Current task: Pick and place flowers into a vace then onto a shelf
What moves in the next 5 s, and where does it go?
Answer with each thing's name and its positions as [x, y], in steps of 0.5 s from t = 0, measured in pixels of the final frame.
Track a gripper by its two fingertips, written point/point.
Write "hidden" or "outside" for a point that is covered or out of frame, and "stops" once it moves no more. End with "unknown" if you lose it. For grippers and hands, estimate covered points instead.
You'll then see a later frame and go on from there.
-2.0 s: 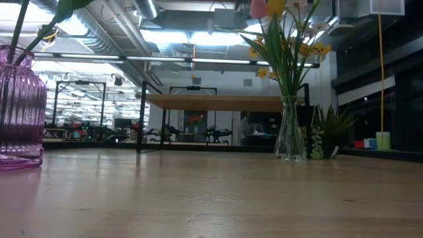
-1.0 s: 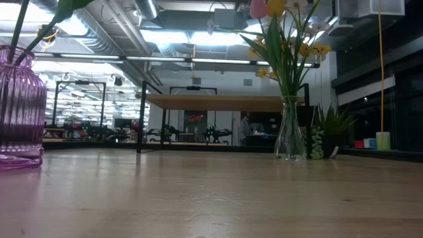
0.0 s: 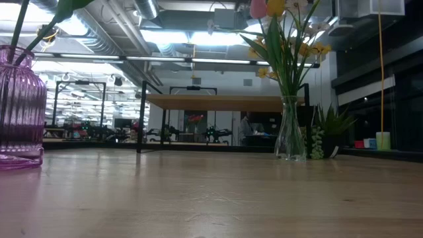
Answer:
red flower bunch: hidden hidden hidden hidden hidden hidden hidden [4, 17] [5, 21] [7, 26] [8, 30]
robot's left gripper: outside outside outside outside outside outside outside outside [30, 16]/[28, 14] [30, 30]/[17, 22] [24, 8]/outside

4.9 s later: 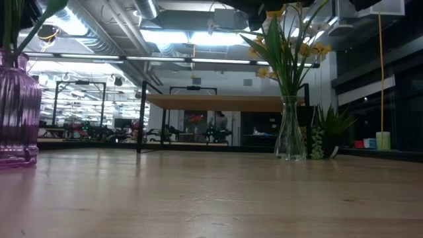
robot's left gripper: [27, 21]/outside [23, 8]/outside [8, 26]/outside [3, 67]/outside [48, 63]/[26, 57] [64, 70]/[57, 66] [64, 60]/[64, 60] stops
robot's right gripper: outside outside outside outside outside outside [266, 23]/[266, 23] [298, 61]/[298, 61] [332, 67]/[332, 67] [324, 80]/[330, 85] [301, 97]/[316, 100]

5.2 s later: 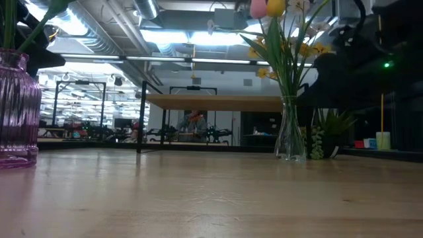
clear glass vase with flowers: [290, 128] [290, 128] [290, 128] [290, 128] [287, 118] [283, 78] [274, 44] [264, 36] [264, 53] [267, 66] [269, 71]
robot's right gripper: [296, 101]/[312, 105] [281, 106]/[297, 108] [274, 108]/[289, 110] [278, 109]/[285, 110] [277, 104]/[283, 105] [282, 61]/[287, 65] [264, 10]/[269, 14] [253, 13]/[258, 16] [255, 34]/[261, 36] [261, 54]/[266, 55] [265, 62]/[270, 64]

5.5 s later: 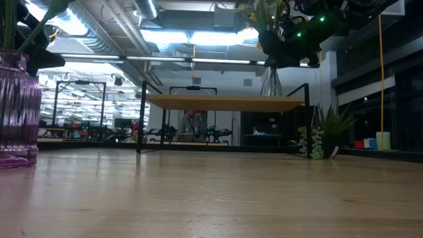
robot's left gripper: [64, 60]/[64, 60] [64, 60]/[64, 60] [63, 60]/[63, 60] [63, 61]/[63, 61] [63, 61]/[63, 61] [44, 70]/[44, 70] [20, 62]/[17, 61] [19, 56]/outside [13, 50]/outside [30, 62]/outside [37, 71]/outside
robot's right gripper: [265, 66]/[271, 67] [263, 66]/[274, 68] [260, 61]/[273, 65] [265, 49]/[277, 55] [279, 59]/[291, 63] [284, 41]/[288, 44] [280, 49]/[280, 49] [255, 67]/[256, 67] [241, 65]/[241, 65] [239, 58]/[239, 58] [238, 57]/[238, 57]

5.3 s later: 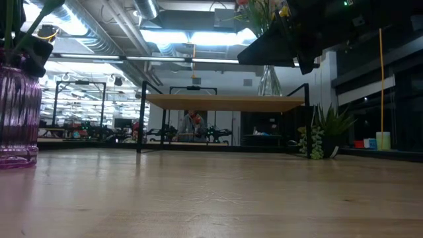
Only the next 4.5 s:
red flower bunch: [9, 33] [6, 31] [6, 30] hidden hidden hidden hidden [190, 21] [191, 28] [191, 30]
purple ribbed glass vase: [15, 110] [12, 110] [29, 89] [77, 54] [133, 46] [176, 46] [182, 58] [186, 68] [186, 76] [186, 77]
robot's left gripper: [41, 71]/outside [27, 69]/[0, 61] [38, 54]/[15, 46] [97, 18]/[87, 8] [143, 20]/[141, 14] [180, 25]/[181, 20] [194, 45]/[197, 42] [188, 51]/[191, 48] [189, 65]/[192, 63] [190, 64]/[194, 61]
robot's right gripper: [238, 57]/[238, 57] [237, 57]/[238, 57] [237, 57]/[238, 57] [234, 47]/[235, 47] [234, 47]/[235, 47] [233, 53]/[233, 54] [235, 62]/[235, 62] [235, 63]/[236, 63] [234, 66]/[234, 66] [234, 66]/[234, 66]

